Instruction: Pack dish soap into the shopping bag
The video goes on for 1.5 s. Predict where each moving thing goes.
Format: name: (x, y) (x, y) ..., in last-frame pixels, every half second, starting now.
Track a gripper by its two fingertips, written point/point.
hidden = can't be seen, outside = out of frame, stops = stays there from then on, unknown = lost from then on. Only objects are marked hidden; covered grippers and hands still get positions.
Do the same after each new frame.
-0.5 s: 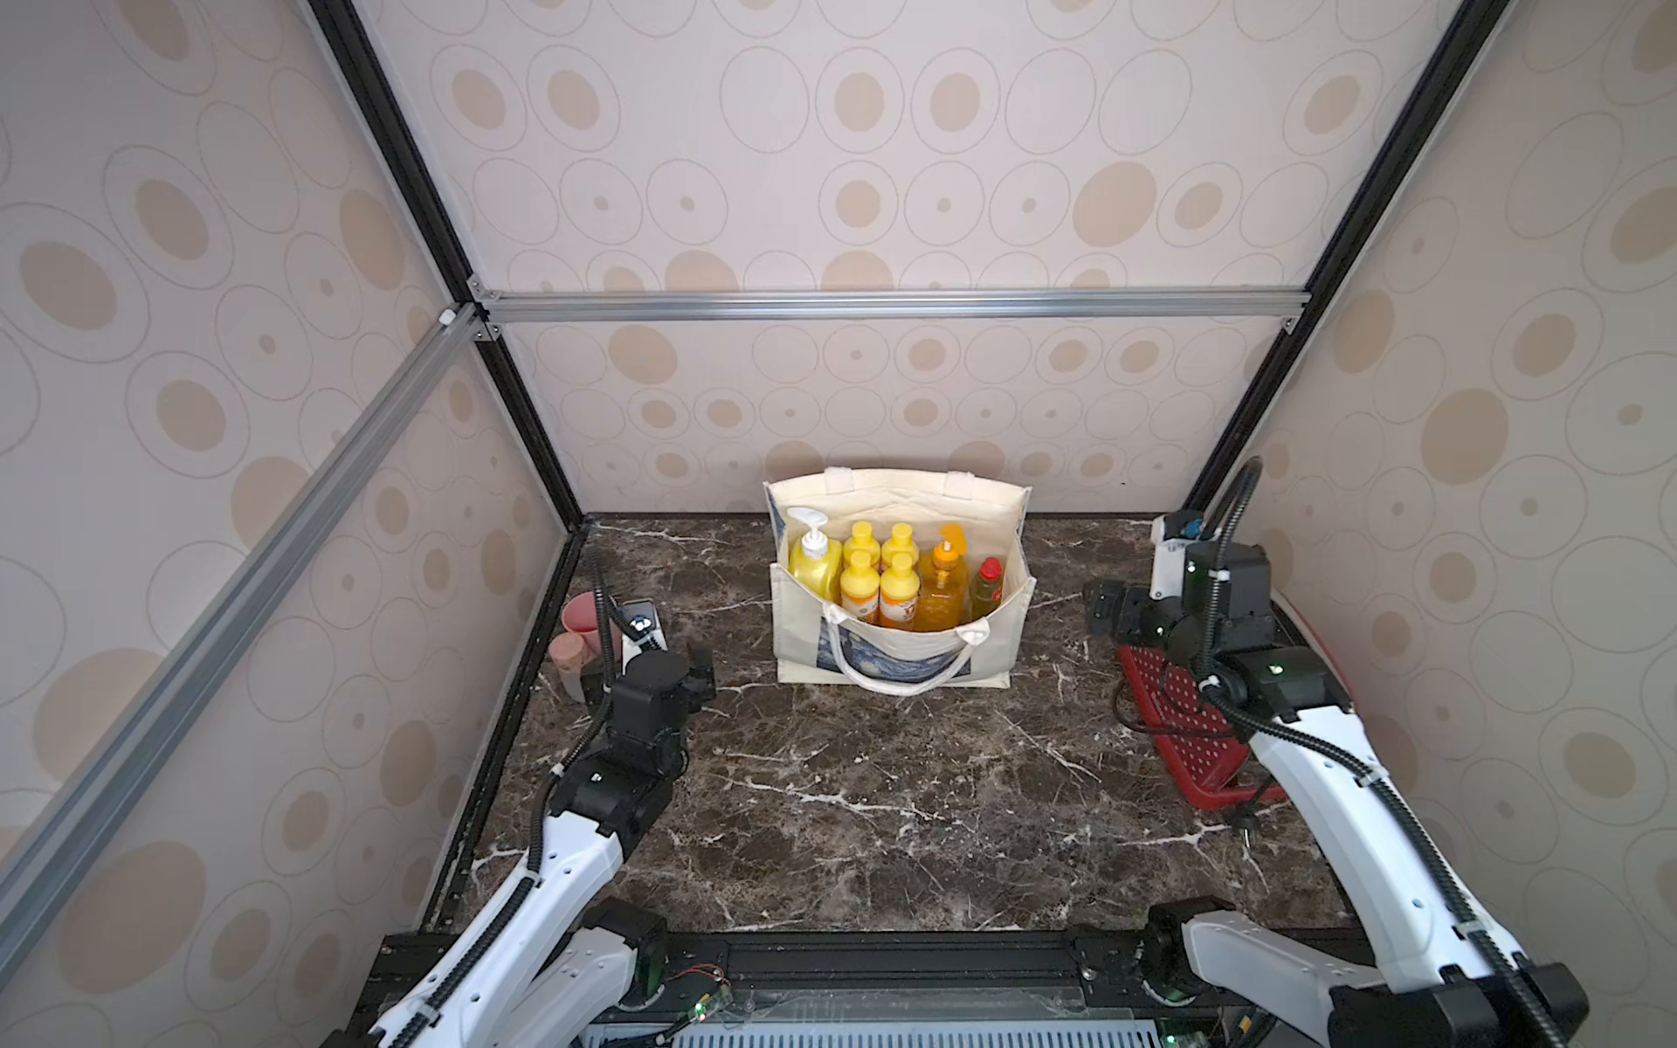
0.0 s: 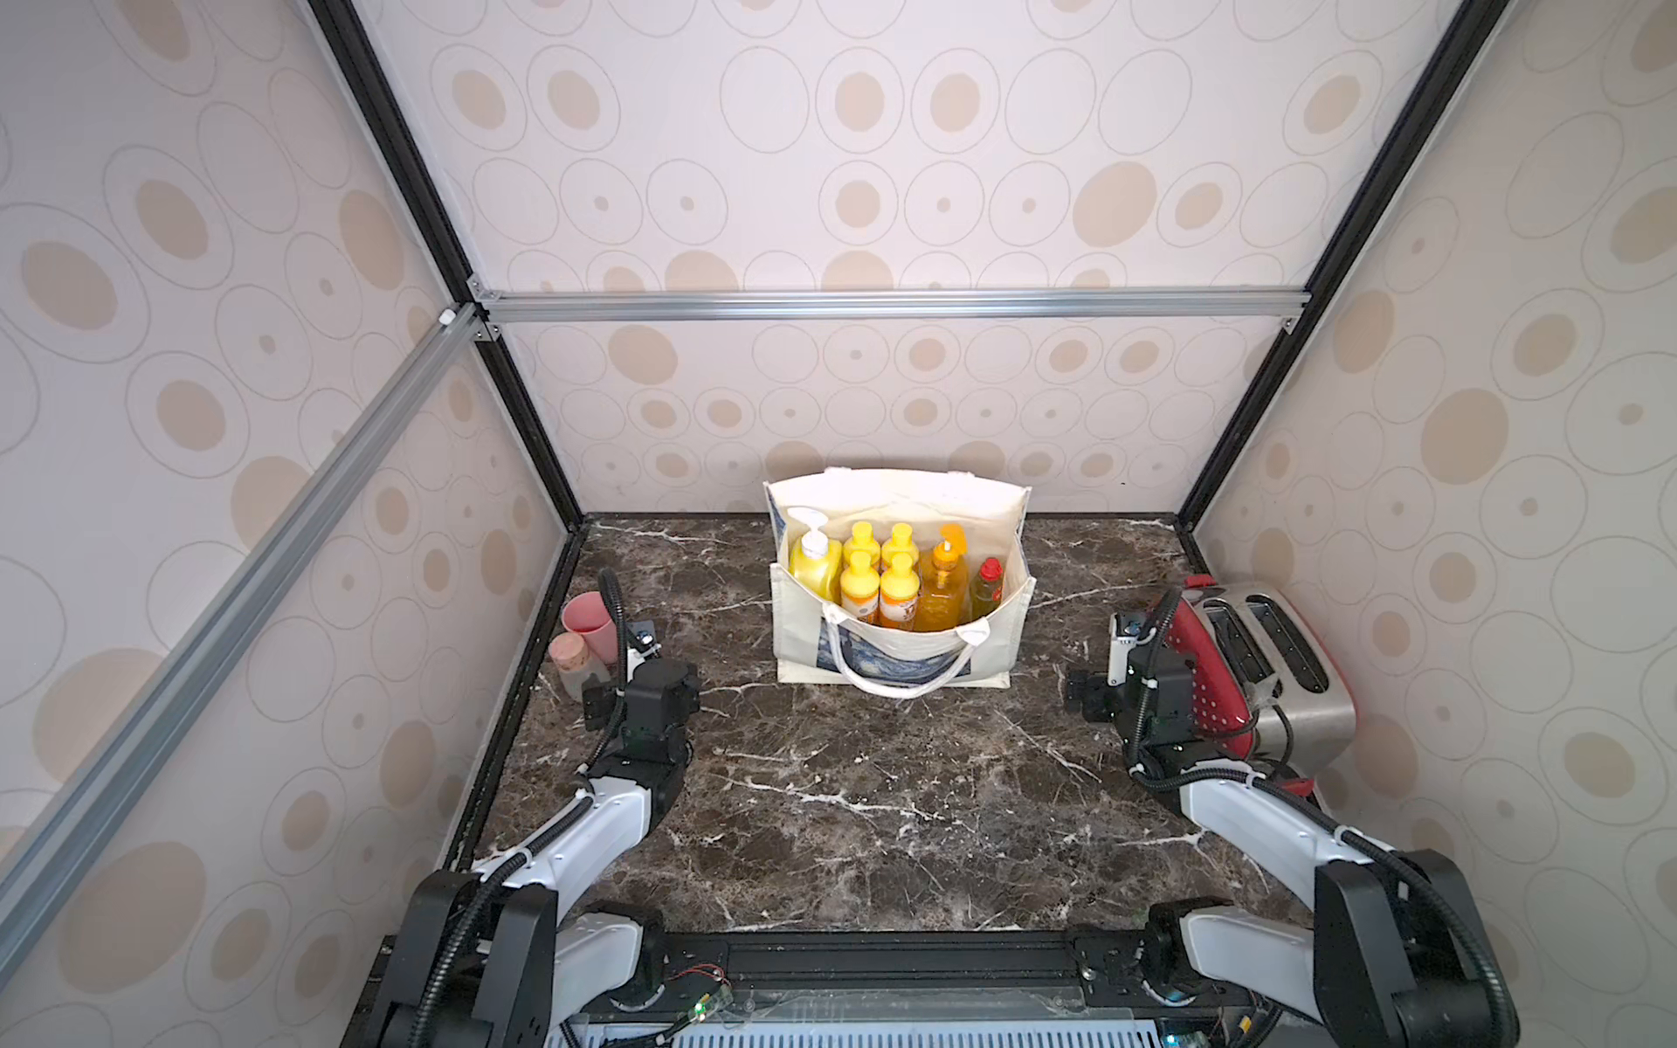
robot's left gripper: (595, 677)/(665, 665) (587, 677)/(657, 662) (591, 674)/(659, 661) (626, 660)/(691, 656)

